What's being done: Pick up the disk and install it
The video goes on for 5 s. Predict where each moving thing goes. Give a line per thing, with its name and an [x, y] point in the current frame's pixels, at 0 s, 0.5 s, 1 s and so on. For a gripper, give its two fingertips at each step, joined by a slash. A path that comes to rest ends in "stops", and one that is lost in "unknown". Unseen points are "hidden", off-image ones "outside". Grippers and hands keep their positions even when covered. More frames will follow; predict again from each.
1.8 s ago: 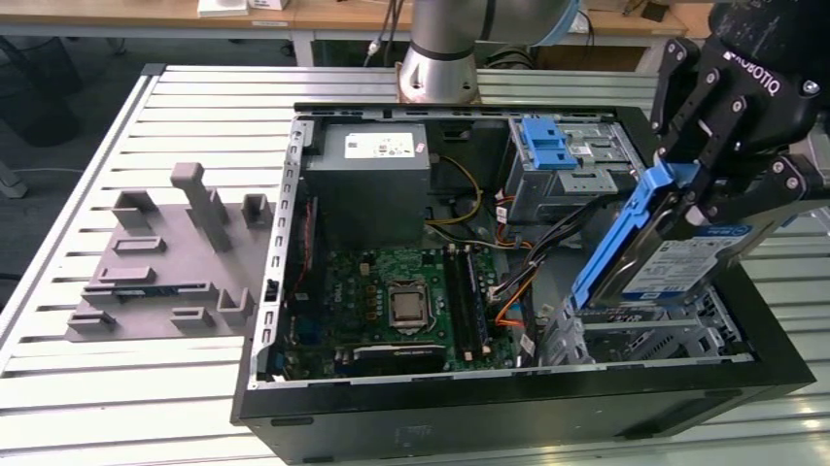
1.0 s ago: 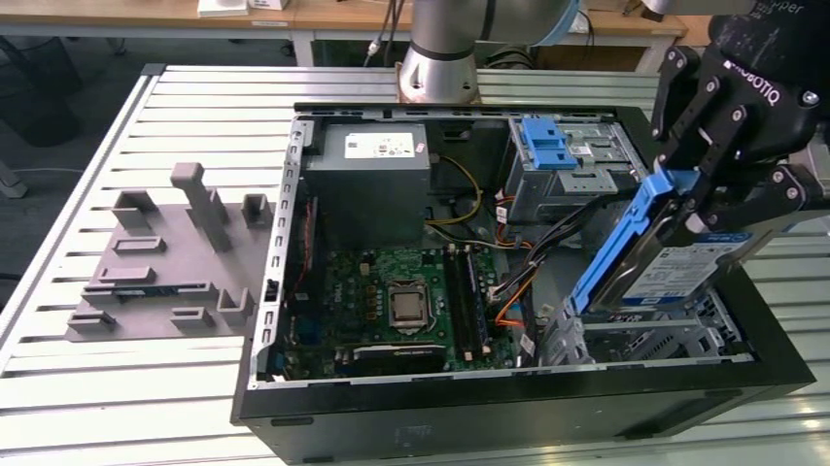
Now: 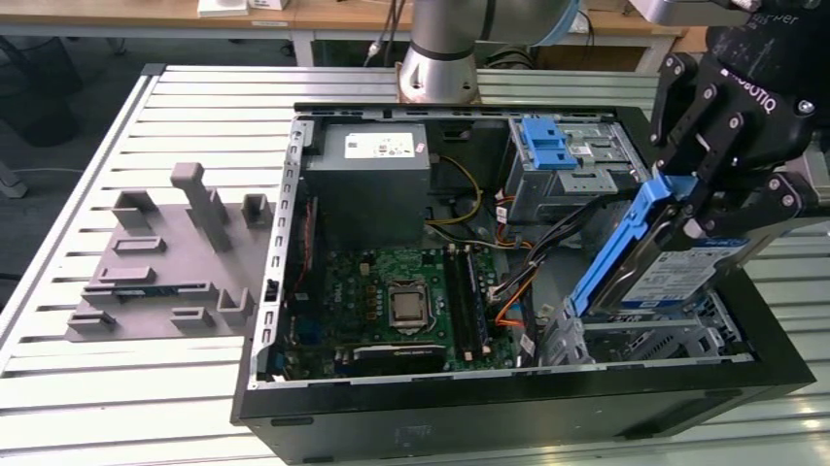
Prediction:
hard disk in blue caddy: [677, 254] [674, 257] [667, 264] [645, 292] [622, 319] [604, 340] stops
gripper: [655, 213]/[672, 242] [654, 216]/[670, 245] [651, 219]/[667, 249] [651, 220]/[667, 249] [649, 216]/[669, 253] [648, 218]/[668, 254] [644, 223]/[663, 259] [644, 238]/[653, 256] [647, 248]/[647, 249] stops

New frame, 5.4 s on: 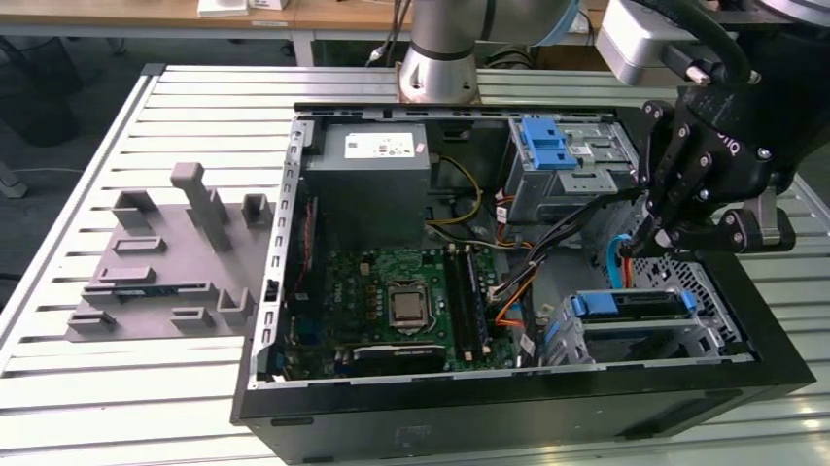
gripper: [646, 249]/[647, 250] [654, 249]/[654, 250] [673, 249]/[673, 249] [689, 248]/[689, 249] [692, 242]/[693, 242] [693, 240]/[693, 241] [693, 240]/[693, 241] [692, 240]/[692, 241] [685, 239]/[686, 240] [679, 241]/[679, 241] [671, 237]/[675, 244]

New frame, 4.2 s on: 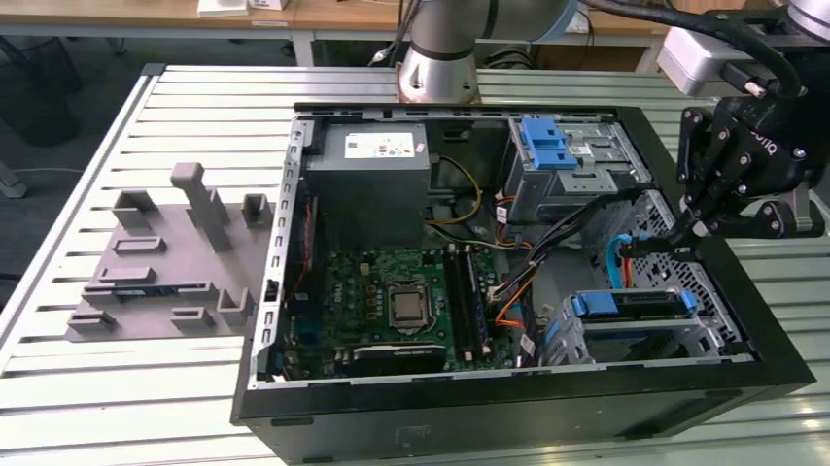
gripper: [683, 240]/[683, 240] [676, 241]/[677, 241] [670, 236]/[674, 243] [664, 231]/[671, 244] [658, 227]/[665, 240] [654, 229]/[661, 242] [653, 231]/[659, 244] [655, 235]/[658, 241] [655, 235]/[658, 240] [655, 239]/[658, 244] [653, 243]/[656, 248]

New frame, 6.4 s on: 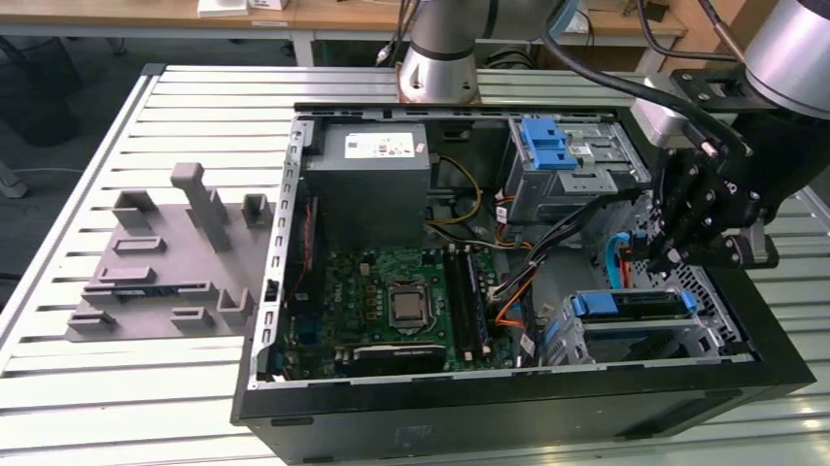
gripper: [658, 259]/[660, 264] [658, 261]/[661, 266] [657, 262]/[660, 268] [658, 268]/[661, 273] [658, 271]/[661, 277] [656, 273]/[659, 279] [657, 278]/[659, 284] stops

